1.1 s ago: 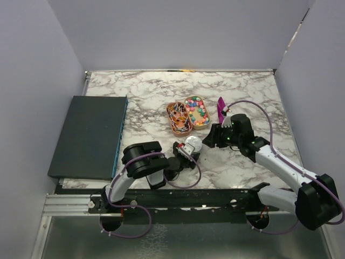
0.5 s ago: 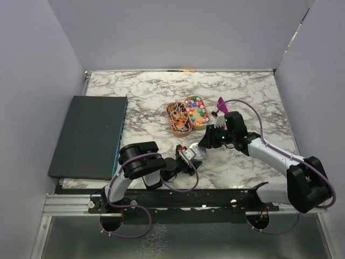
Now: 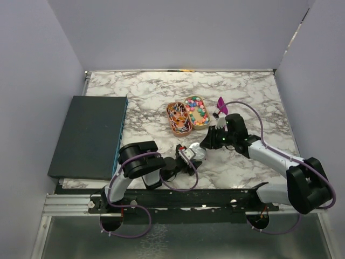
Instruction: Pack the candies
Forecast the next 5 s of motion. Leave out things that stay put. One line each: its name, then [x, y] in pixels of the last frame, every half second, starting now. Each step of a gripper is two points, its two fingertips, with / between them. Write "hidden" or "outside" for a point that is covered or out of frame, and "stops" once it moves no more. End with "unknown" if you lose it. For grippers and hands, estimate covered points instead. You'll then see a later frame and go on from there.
round jar with silver lid: [197, 153] [195, 153] [193, 151] [192, 150] [192, 150] [192, 150] [192, 150] [192, 151] [190, 149] [188, 147] [188, 147]
robot's left gripper: [190, 151]/[200, 163] [188, 151]/[198, 162] [185, 149]/[196, 159] [185, 148]/[195, 158] [185, 148]/[195, 158] [185, 148]/[195, 158] [185, 148]/[195, 159] [184, 149]/[195, 159] [181, 146]/[192, 155] stops
robot's right gripper: [200, 145]/[202, 144] [203, 149]/[203, 149] [203, 166]/[203, 166] [198, 141]/[203, 140] [190, 135]/[194, 134] [189, 139]/[192, 138] [193, 141]/[195, 141] [196, 144]/[197, 144] [199, 166]/[199, 166] [195, 143]/[199, 142] [189, 134]/[193, 133]

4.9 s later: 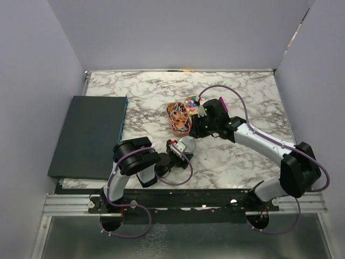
robot's left gripper: [180, 145]/[192, 155] [181, 146]/[192, 155] [181, 146]/[192, 155] [182, 146]/[192, 156] [182, 144]/[193, 154] [183, 144]/[194, 155] [179, 149]/[192, 161] [176, 146]/[190, 157] [172, 129]/[190, 137] [144, 109]/[164, 110] [128, 110]/[149, 111]
robot's right gripper: [190, 134]/[194, 133] [188, 137]/[191, 135] [189, 137]/[190, 137] [195, 143]/[196, 143] [197, 168]/[197, 168] [202, 155]/[206, 154] [201, 151]/[207, 150] [201, 140]/[211, 139] [206, 128]/[219, 126] [220, 110]/[236, 112] [226, 114]/[244, 116]

